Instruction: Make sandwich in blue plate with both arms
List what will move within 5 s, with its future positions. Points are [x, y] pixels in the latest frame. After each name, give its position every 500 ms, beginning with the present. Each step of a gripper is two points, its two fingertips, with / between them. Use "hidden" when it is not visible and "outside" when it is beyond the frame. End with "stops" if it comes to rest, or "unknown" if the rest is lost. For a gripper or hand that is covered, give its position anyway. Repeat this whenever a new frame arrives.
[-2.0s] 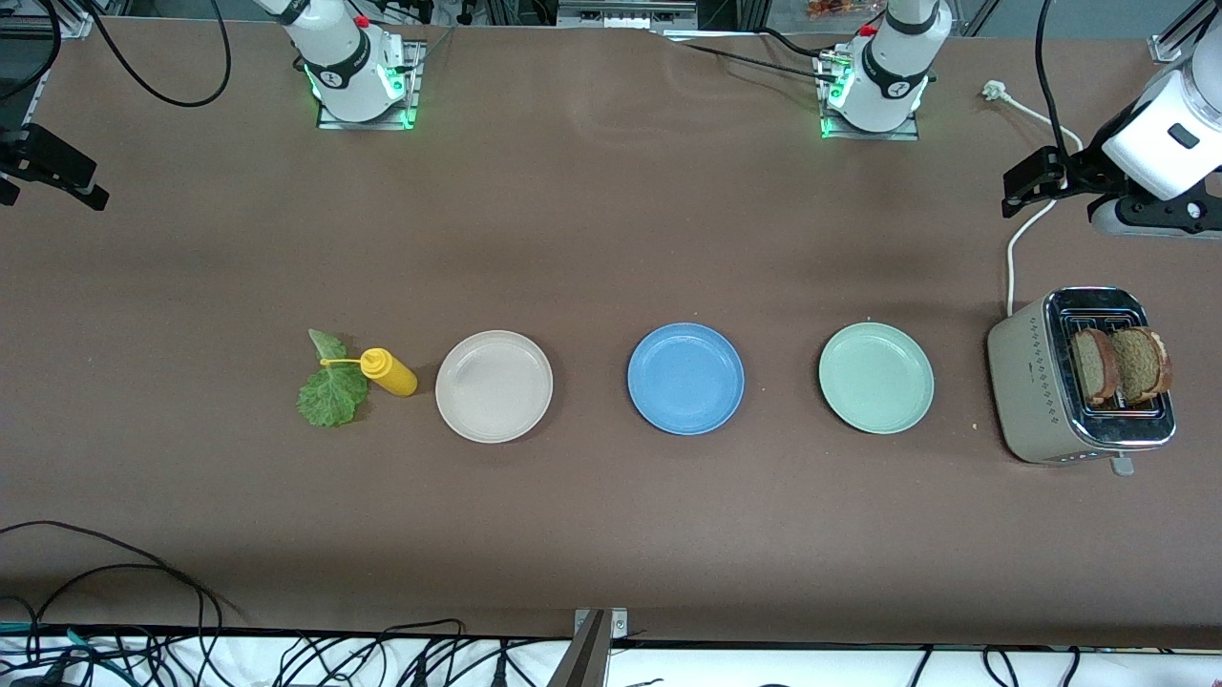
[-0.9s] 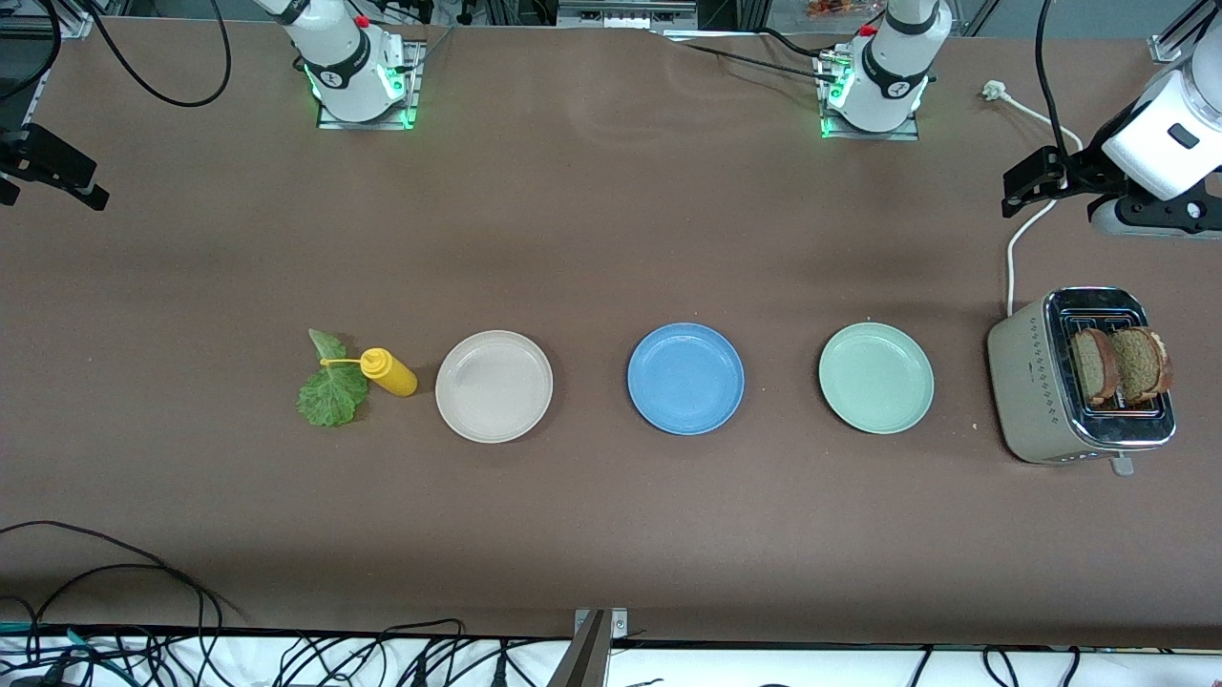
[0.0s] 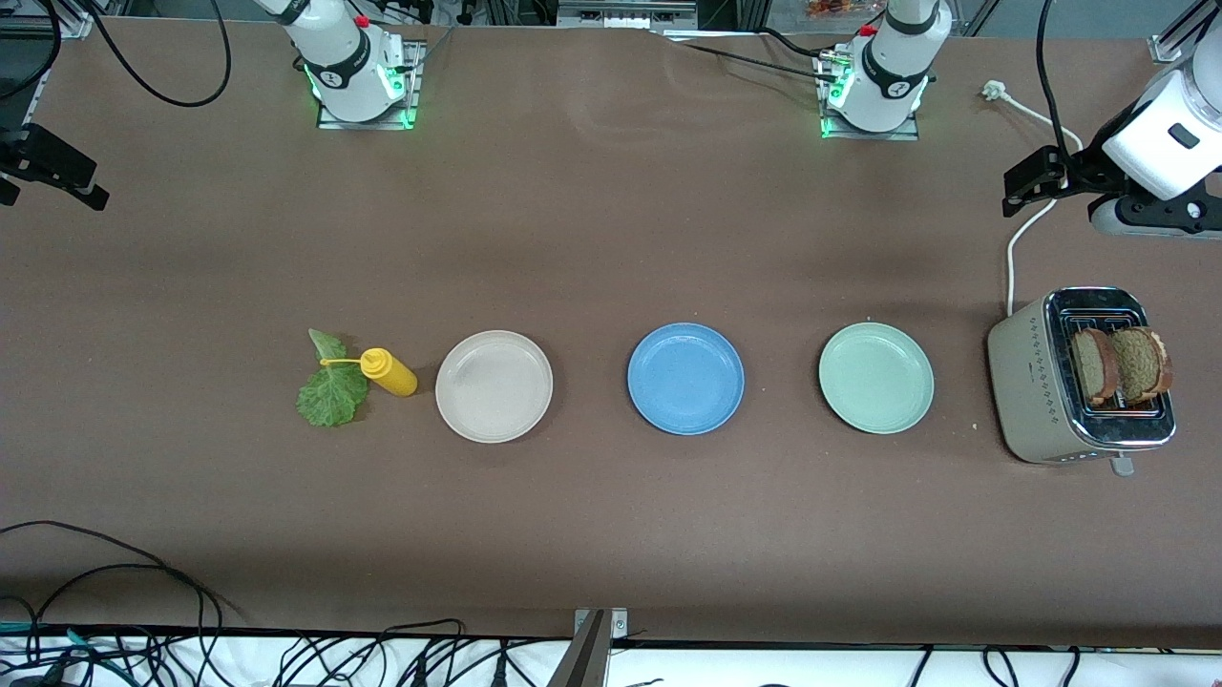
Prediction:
bread slice: [1094, 366] [1094, 366] [1094, 366] [1094, 366] [1094, 366] [1094, 366] [1094, 366] [1095, 359] [1094, 343] [1043, 333] [900, 332]
robot's left gripper: [1008, 208]/[1087, 213] [1009, 210]/[1088, 214] [1028, 240]/[1104, 242] [1078, 310]/[1150, 318] [1094, 372]/[1160, 375] [1083, 372]/[1141, 377] [1090, 367]/[1100, 368] [1091, 362]/[1097, 363] [1120, 328]/[1127, 329] [1083, 316]/[1089, 318] [922, 312]/[928, 314]

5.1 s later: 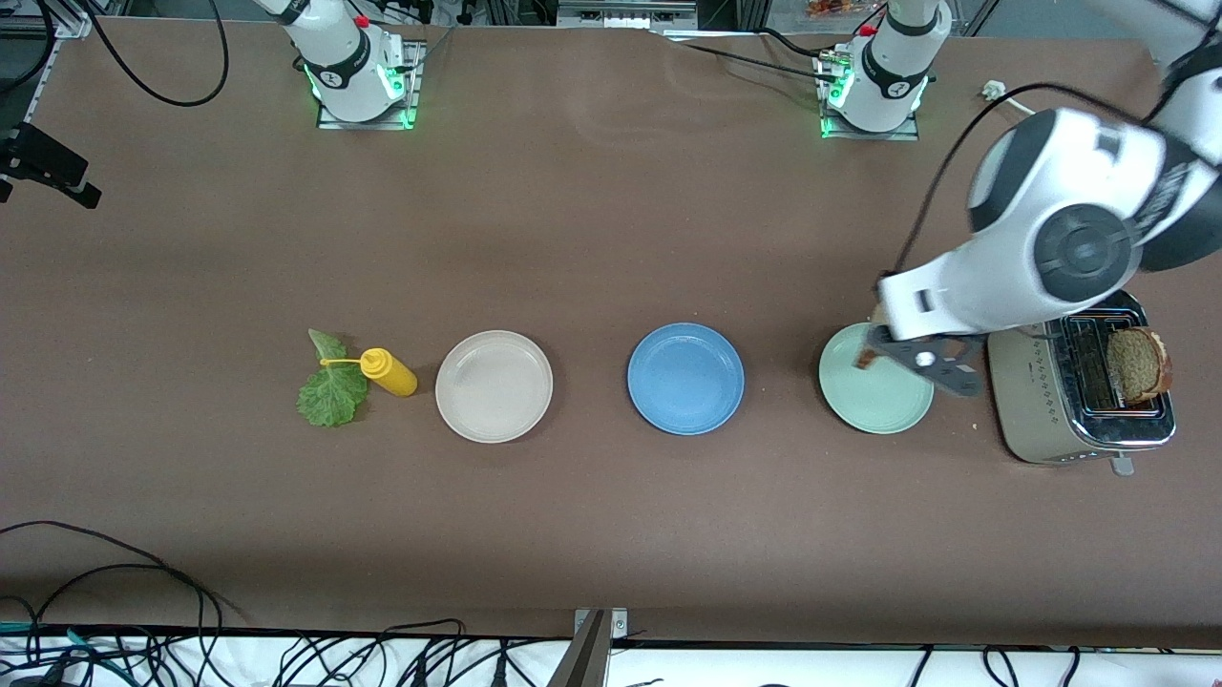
bread slice: [876, 332] [727, 335] [675, 348] [677, 356] [684, 362] [685, 371] stops
robot's left gripper: [893, 313]/[898, 316] [739, 330]/[744, 333] [691, 350]/[694, 351] [698, 364]/[701, 365] [704, 370]/[714, 374] [733, 383]/[760, 400] [805, 393]/[843, 421] [908, 359]/[967, 391] [992, 272]/[1066, 301] [996, 262]/[1070, 289] [1006, 249]/[1085, 273]
robot's right gripper: [10, 195]/[93, 201] [10, 194]/[93, 200] [9, 194]/[93, 200] [9, 194]/[93, 200] [9, 194]/[93, 200] [9, 194]/[93, 200] [10, 193]/[93, 199] [44, 198]/[124, 202] [136, 323]/[204, 325] [206, 378]/[267, 378] [245, 405]/[300, 404]

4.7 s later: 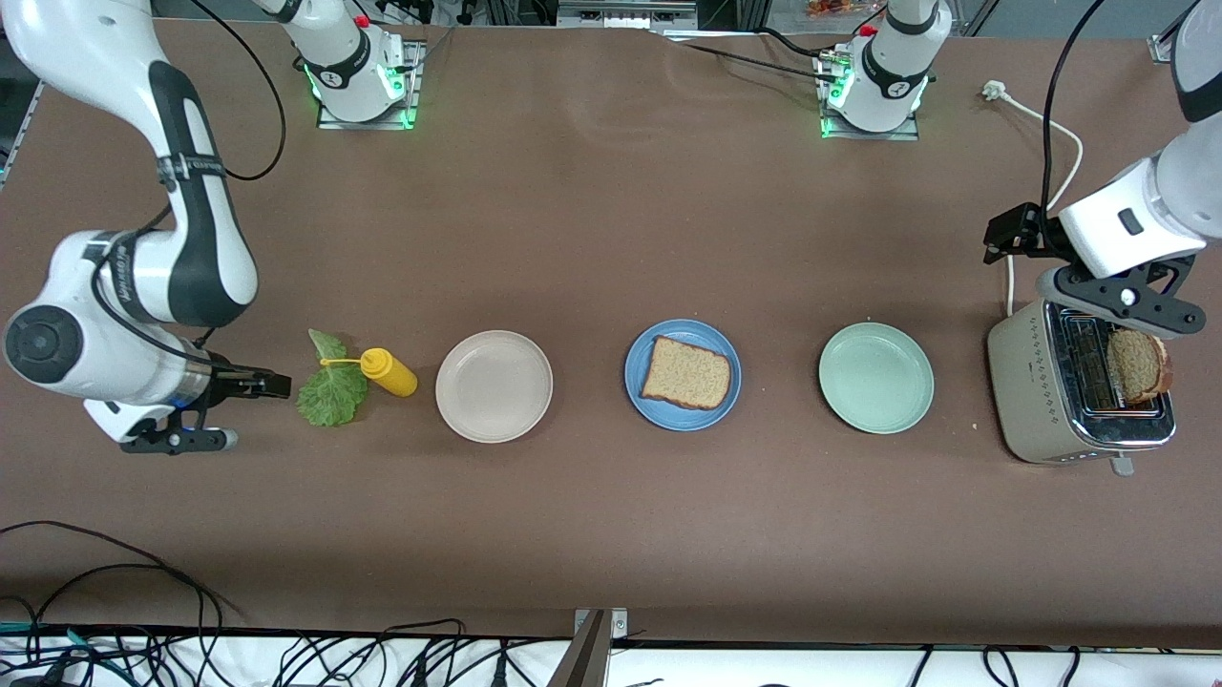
green lettuce leaf: [332, 385] [332, 385] [332, 385] [331, 383] [331, 381] [317, 368] [299, 347] [310, 320] [316, 315] [367, 297] [444, 269]
robot's left gripper: [992, 255]/[1067, 281] [1005, 232]/[1085, 255] [1003, 218]/[1080, 240] [1000, 217]/[1077, 240] [993, 217]/[1070, 241] [999, 212]/[1077, 236] stops
robot's right gripper: [222, 392]/[280, 392] [260, 412]/[314, 408] [298, 417]/[349, 411] [316, 418]/[350, 410] [333, 416]/[338, 414] [323, 409]/[328, 407] [312, 393]/[317, 390] [329, 359]/[334, 356] [332, 357]/[337, 354] [381, 344]/[386, 342] [444, 317]/[449, 315]

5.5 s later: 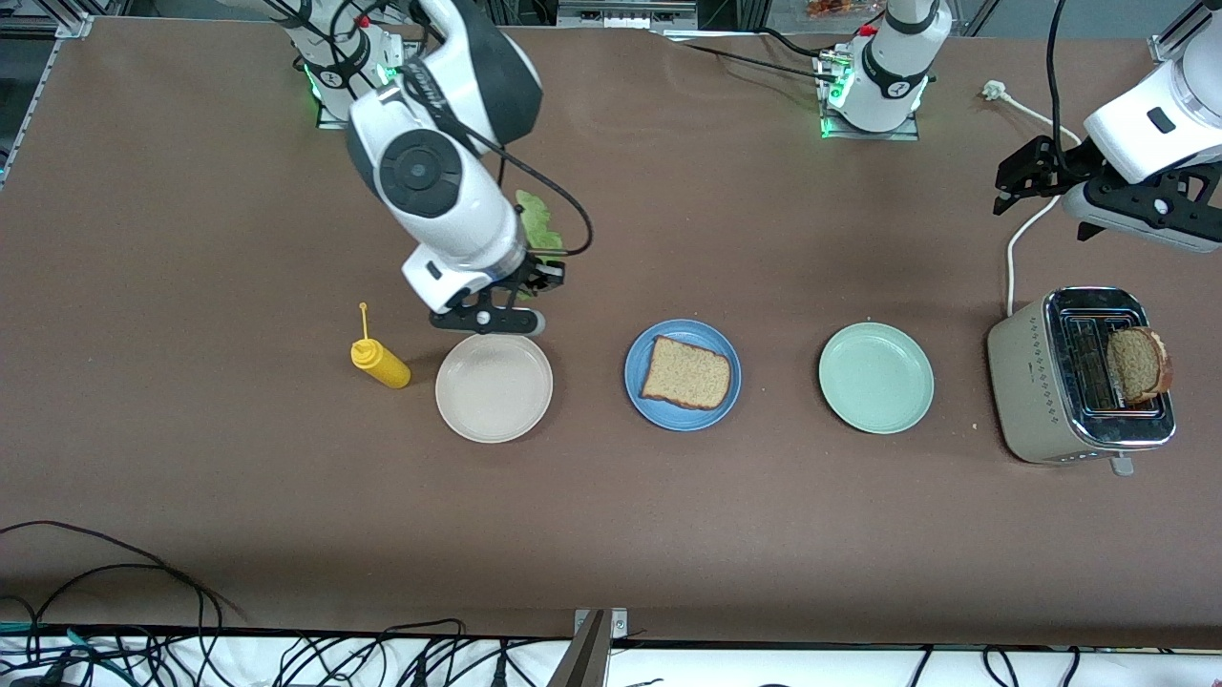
green lettuce leaf: [535, 237] [599, 265] [663, 294] [679, 317] [677, 337] [672, 357] [672, 361] [676, 367] [676, 372] stops
robot's right gripper: [524, 291]/[530, 291] [592, 312]/[597, 313] [643, 337]/[648, 339] [655, 354]/[659, 356] [650, 374]/[654, 377] [644, 386]/[649, 389] [626, 378]/[662, 396] [622, 375]/[666, 397] [632, 371]/[676, 395] [609, 392]/[658, 410] [539, 382]/[595, 388]

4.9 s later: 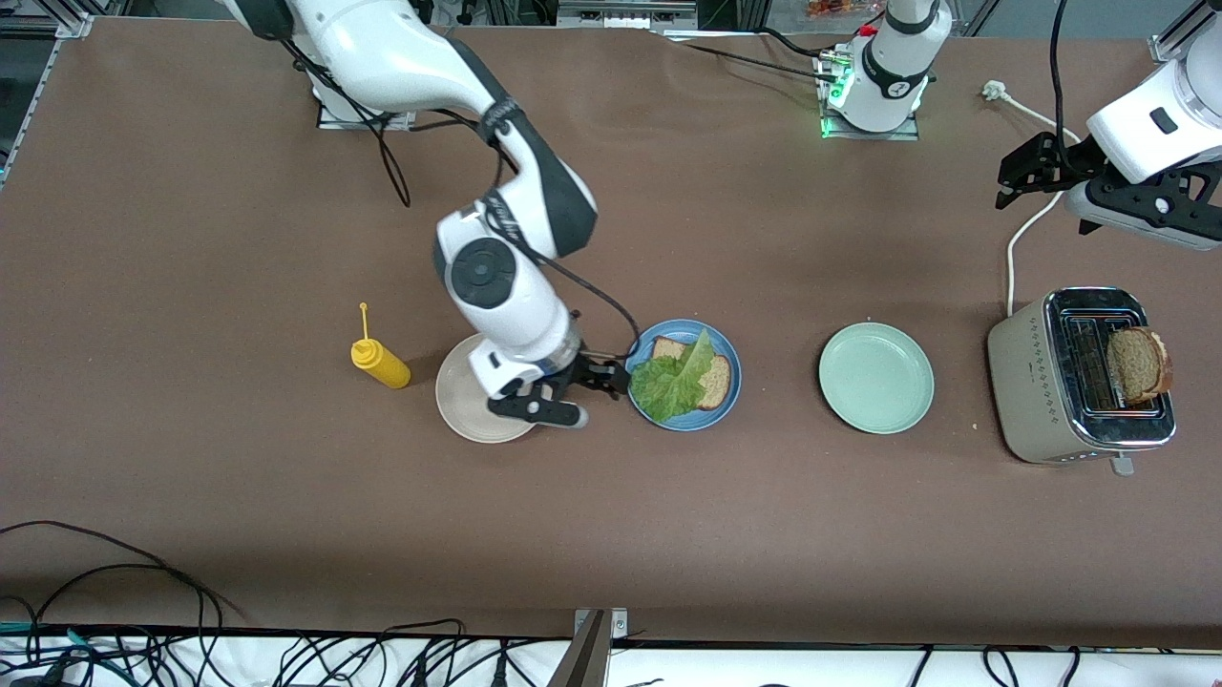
robot's left gripper: [1002, 202]/[1078, 225] [1001, 201]/[1078, 224] [1002, 197]/[1077, 220] [1013, 199]/[1089, 221] [1013, 200]/[1089, 221] [1017, 208]/[1092, 228] [1067, 236]/[1141, 248] [1012, 229]/[1087, 242] stops
robot's right gripper: [560, 387]/[615, 395] [477, 354]/[535, 353] [418, 322]/[477, 311] [349, 297]/[408, 277] [307, 277]/[362, 245] [270, 288]/[313, 239] [256, 329]/[275, 272] [258, 357]/[265, 300] [306, 373]/[308, 321] [346, 390]/[346, 340] [362, 401]/[363, 350]

